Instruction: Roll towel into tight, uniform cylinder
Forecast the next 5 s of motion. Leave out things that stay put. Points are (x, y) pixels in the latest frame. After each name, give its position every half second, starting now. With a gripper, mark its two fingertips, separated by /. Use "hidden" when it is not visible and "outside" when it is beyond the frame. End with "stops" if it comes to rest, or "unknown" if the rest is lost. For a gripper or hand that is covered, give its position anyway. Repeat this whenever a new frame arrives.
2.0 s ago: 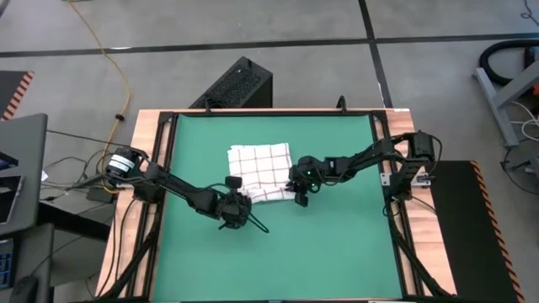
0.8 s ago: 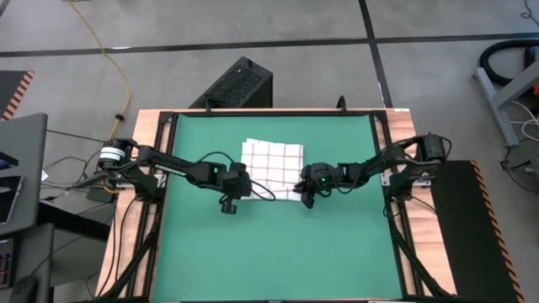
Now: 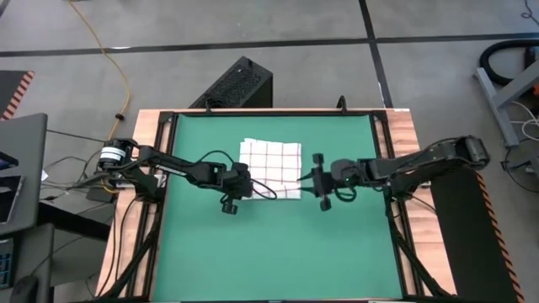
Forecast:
robot's left gripper: (248, 193)/(248, 193) (248, 192)/(248, 192) (248, 190)/(248, 190) (247, 190)/(247, 190) (247, 190)/(247, 190) (247, 190)/(247, 190) (247, 190)/(247, 190) (254, 184)/(254, 184) (250, 181)/(250, 181) (250, 183)/(250, 183) (250, 190)/(250, 190)
robot's right gripper: (298, 188)/(296, 179) (294, 199)/(289, 188) (296, 199)/(293, 189) (294, 194)/(292, 183) (299, 194)/(294, 184) (297, 194)/(291, 185) (301, 189)/(299, 184) (301, 190)/(300, 189) (302, 194)/(301, 194) (302, 195)/(301, 194) (305, 203)/(305, 203)

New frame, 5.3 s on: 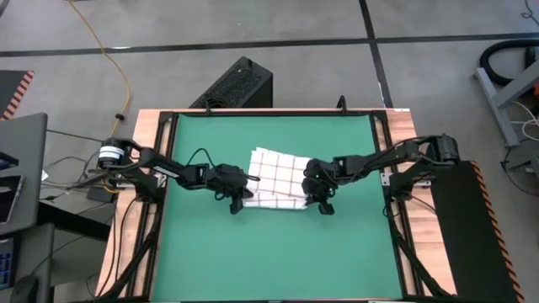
robot's left gripper: (254, 196)/(254, 196) (254, 206)/(254, 206) (254, 212)/(254, 212) (253, 218)/(253, 218) (253, 219)/(253, 219) (265, 201)/(265, 201) (264, 192)/(264, 192) (263, 193)/(263, 193) (262, 192)/(262, 192) stops
robot's right gripper: (306, 205)/(306, 205) (306, 206)/(306, 206) (306, 197)/(306, 197) (305, 191)/(306, 191) (310, 193)/(310, 193) (309, 192)/(310, 192) (309, 192)/(310, 192) (309, 183)/(310, 182) (314, 176)/(315, 172) (312, 191)/(306, 181) (312, 188)/(306, 178)

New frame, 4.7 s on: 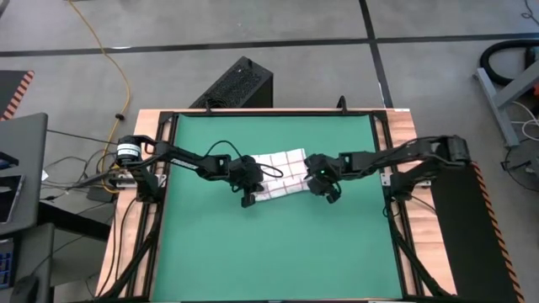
white checkered towel: (280, 174) (280, 174) (279, 174) (283, 180) (287, 186) (288, 186) (290, 185) (293, 186) (294, 186) (295, 183) (297, 180)
robot's left gripper: (259, 190)/(259, 190) (259, 190)/(259, 190) (258, 190)/(258, 190) (259, 196)/(259, 196) (263, 206)/(263, 206) (260, 203)/(260, 203) (261, 188)/(261, 188) (263, 197)/(263, 197) (268, 206)/(268, 206) (267, 200)/(267, 200) (273, 186)/(273, 186)
robot's right gripper: (310, 189)/(303, 178) (314, 189)/(307, 179) (311, 185)/(310, 183) (315, 191)/(314, 189) (315, 193)/(315, 192) (316, 196)/(317, 195) stops

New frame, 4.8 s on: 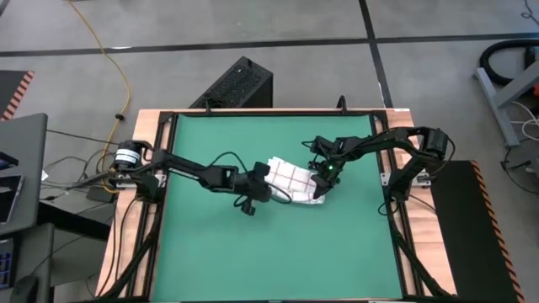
white checkered towel: (296, 181) (299, 179) (302, 178) (306, 182) (308, 183) (303, 185) (294, 187) (284, 190) stops
robot's left gripper: (272, 190)/(272, 190) (273, 182)/(273, 182) (279, 175)/(279, 175) (286, 175)/(286, 175) (281, 180)/(281, 180) (278, 184)/(278, 184) (272, 199)/(272, 199) (252, 201)/(252, 201) stops
robot's right gripper: (313, 199)/(314, 199) (313, 199)/(314, 198) (313, 201)/(314, 200) (314, 207)/(315, 207) (316, 209)/(318, 205) (310, 174)/(313, 169) (298, 176)/(298, 174) (287, 174)/(287, 172) (313, 197)/(311, 192) (305, 215)/(299, 199) (299, 220)/(293, 205)

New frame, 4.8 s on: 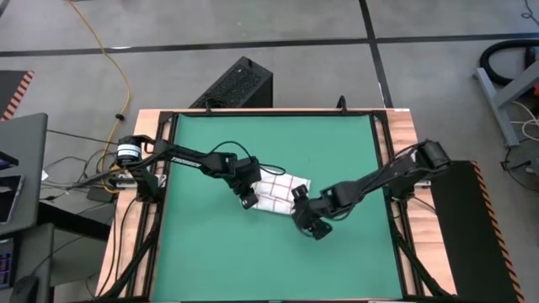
white checkered towel: (280, 192) (280, 192) (280, 193) (278, 199) (284, 203) (286, 205) (286, 206) (287, 208) (289, 207) (290, 205) (289, 201)
robot's left gripper: (251, 200)/(251, 200) (251, 200)/(251, 200) (250, 202)/(250, 202) (250, 208)/(250, 208) (255, 201)/(255, 201) (274, 197)/(274, 197) (270, 197)/(270, 197) (264, 203)/(264, 203) stops
robot's right gripper: (299, 224)/(292, 209) (300, 222)/(296, 207) (300, 209)/(300, 207) (305, 224)/(305, 222) (313, 227)/(312, 225) (313, 227)/(313, 226) (314, 229)/(313, 227) (315, 231)/(314, 229) (315, 223)/(315, 221) (316, 218)/(316, 217) (314, 205)/(314, 205)

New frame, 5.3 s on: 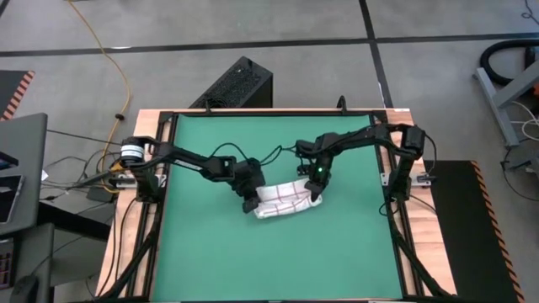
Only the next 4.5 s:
white checkered towel: (287, 198) (287, 195) (286, 194) (285, 193) (284, 191) (283, 191) (283, 190) (282, 189) (281, 188) (276, 186)
robot's left gripper: (261, 202)/(261, 202) (261, 191)/(261, 191) (268, 206)/(268, 206) (264, 211)/(264, 211) (264, 200)/(264, 200) (264, 199)/(264, 199) (257, 198)/(257, 198) (256, 199)/(256, 199) (256, 198)/(256, 198) (253, 193)/(253, 193)
robot's right gripper: (313, 201)/(314, 201) (312, 199)/(313, 198) (310, 197)/(310, 197) (308, 197)/(308, 196) (307, 197)/(307, 196) (307, 197)/(307, 196) (307, 195)/(309, 192) (309, 189)/(312, 184) (316, 167)/(317, 163) (317, 175)/(312, 165)

